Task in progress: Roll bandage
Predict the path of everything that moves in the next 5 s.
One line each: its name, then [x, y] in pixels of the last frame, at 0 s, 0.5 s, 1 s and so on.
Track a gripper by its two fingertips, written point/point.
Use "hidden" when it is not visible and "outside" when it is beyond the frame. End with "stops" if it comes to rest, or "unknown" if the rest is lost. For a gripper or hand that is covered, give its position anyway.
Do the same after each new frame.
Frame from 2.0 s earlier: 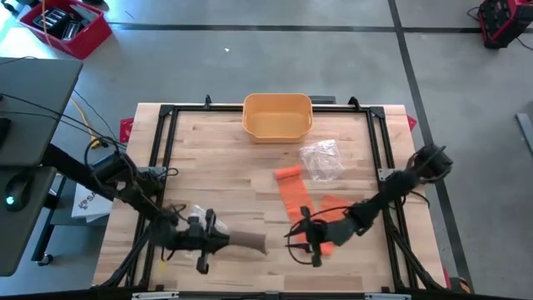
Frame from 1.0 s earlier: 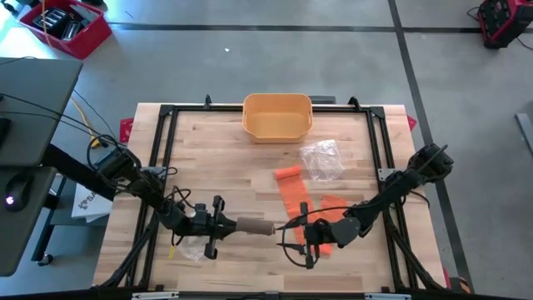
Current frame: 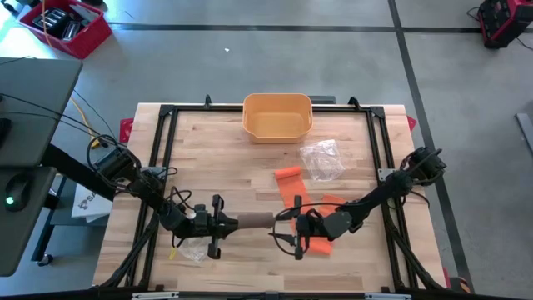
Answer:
brown bandage roll: [256, 220] [256, 223] [257, 219] [255, 216] [254, 216] [254, 216] [255, 216] [256, 220] [261, 234] [266, 244] [261, 231]
robot's left gripper: [245, 223]/[245, 223] [246, 225]/[246, 228] [242, 222]/[241, 233] [246, 209]/[247, 221] [257, 211]/[258, 219] [253, 230]/[253, 230] [248, 246]/[248, 246] [248, 240]/[249, 245] [247, 238]/[248, 245] [249, 238]/[250, 251] [246, 247]/[249, 259]
robot's right gripper: [268, 232]/[268, 219] [267, 225]/[267, 224] [270, 222]/[270, 222] [267, 216]/[267, 216] [266, 214]/[266, 214] [267, 212]/[267, 212] [269, 214]/[269, 214] [270, 218]/[270, 218] [273, 226]/[273, 226] [279, 238]/[279, 238] [275, 227]/[275, 227]

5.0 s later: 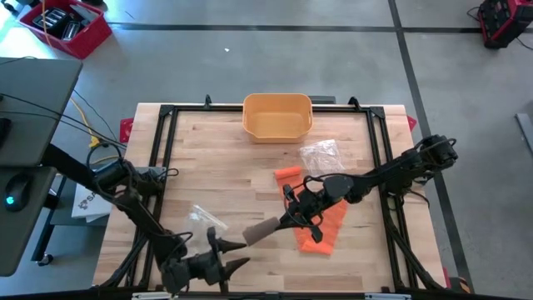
brown bandage roll: [261, 231] [261, 229] [260, 227] [259, 224] [259, 224] [258, 221] [254, 210] [251, 195] [248, 192] [249, 200] [251, 214]
robot's left gripper: [246, 247]/[249, 259] [248, 239]/[252, 251] [247, 235]/[252, 247] [244, 233]/[249, 242] [250, 227]/[254, 235] [253, 226]/[254, 227] [245, 214]/[246, 215] [239, 194]/[239, 194] [240, 194]/[240, 194] [235, 192]/[235, 193] [231, 199]/[231, 199]
robot's right gripper: [275, 227]/[275, 227] [275, 226]/[275, 226] [274, 222]/[274, 222] [273, 222]/[273, 222] [272, 221]/[272, 221] [272, 220]/[271, 218] [290, 222]/[286, 214] [272, 233]/[269, 225] [266, 216]/[264, 212] [280, 246]/[280, 246] [294, 275]/[294, 275]

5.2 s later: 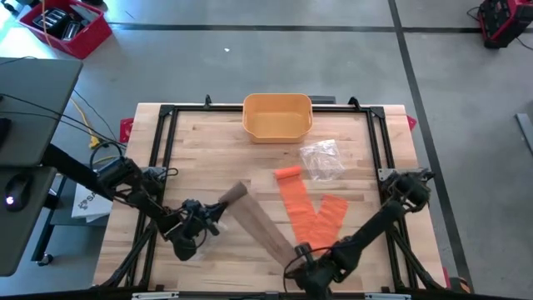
brown bandage roll: [252, 218] [263, 225] [268, 227] [265, 222] [260, 214] [254, 203] [248, 217] [249, 230] [251, 240] [253, 248] [254, 252]
robot's left gripper: [226, 201]/[227, 202] [230, 205]/[230, 205] [231, 199]/[231, 199] [234, 198]/[234, 199] [236, 198]/[236, 198] [244, 217]/[244, 218] [237, 240]/[237, 241] [236, 237]/[237, 237] [238, 245]/[238, 246] [240, 249]/[240, 250] [242, 256]/[242, 257]
robot's right gripper: [303, 279]/[303, 279] [331, 298]/[331, 298] outside [307, 284]/[307, 284] [289, 256]/[289, 256] [256, 176]/[256, 176] [240, 192]/[240, 191] [256, 191]/[255, 183] [259, 203]/[257, 194] [263, 197]/[261, 185] [286, 251]/[282, 238]

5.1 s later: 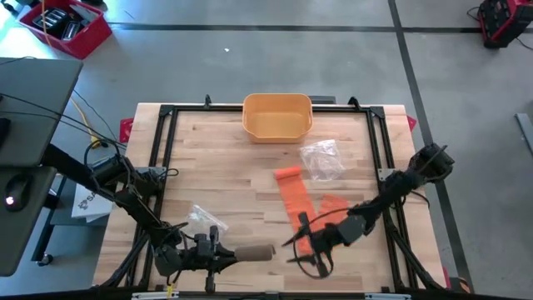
brown bandage roll: [254, 253] [259, 250] [262, 247] [260, 243] [257, 240] [254, 238] [253, 236] [252, 235] [252, 231] [251, 224] [250, 229]
robot's left gripper: [243, 257]/[243, 258] [249, 255]/[249, 255] [252, 250]/[252, 251] [252, 251]/[252, 252] [248, 242]/[249, 252] [234, 245]/[235, 256] [238, 227]/[242, 237] [247, 225]/[251, 236] [251, 228]/[252, 231] [242, 243]/[242, 243] [249, 264]/[249, 264]
robot's right gripper: [285, 260]/[280, 246] [283, 266]/[281, 252] [275, 256]/[274, 242] [271, 254]/[270, 247] [271, 246]/[270, 245] [265, 238]/[265, 238] [264, 235]/[264, 235] [265, 236]/[265, 236] [263, 232]/[263, 232] [265, 221]/[265, 221] [268, 219]/[268, 219]

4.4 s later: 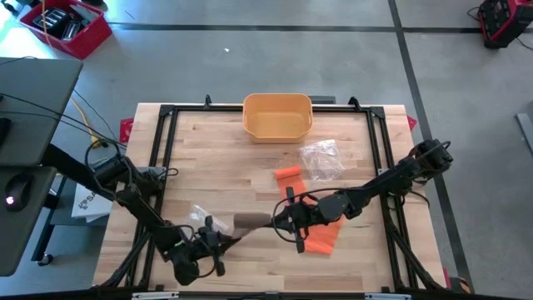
brown bandage roll: [252, 223] [251, 228] [250, 233] [249, 239] [247, 240] [247, 247] [245, 239] [257, 234] [261, 229] [259, 225] [259, 221]
robot's left gripper: [241, 239]/[241, 239] [249, 262]/[249, 262] [248, 256]/[248, 256] [241, 233]/[241, 233] [238, 229]/[242, 235] [235, 228]/[238, 235] [223, 238]/[225, 248] [234, 246]/[234, 258] [242, 242]/[242, 254] [245, 229]/[246, 237] [248, 216]/[251, 223]
robot's right gripper: [265, 223]/[265, 223] [267, 219]/[267, 218] [266, 234]/[266, 234] [263, 243]/[263, 243] [260, 248]/[260, 248] [259, 250]/[259, 250] [256, 241]/[256, 241] [270, 234]/[270, 234] [275, 228]/[275, 228] [273, 224]/[273, 224] [270, 219]/[270, 218]

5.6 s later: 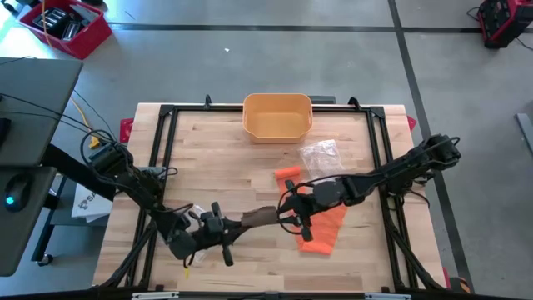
brown bandage roll: [260, 217] [254, 220] [252, 231] [254, 236] [253, 238] [252, 238] [250, 238] [245, 236] [246, 223] [253, 223] [260, 223]
robot's left gripper: [251, 222]/[252, 223] [244, 227]/[244, 228] [245, 235]/[245, 236] [247, 238]/[248, 239] [246, 238]/[247, 241] [243, 238]/[246, 249] [242, 237]/[244, 249] [243, 238]/[246, 248] [239, 249]/[240, 253] [236, 251]/[236, 255] [235, 236]/[236, 240]
robot's right gripper: [271, 221]/[270, 216] [286, 217]/[284, 206] [262, 232]/[259, 223] [255, 237]/[254, 230] [256, 240]/[256, 240] [262, 254]/[262, 254] [252, 247]/[252, 247] [241, 237]/[241, 237] [250, 233]/[250, 233] [251, 222]/[251, 222] [263, 224]/[263, 224]

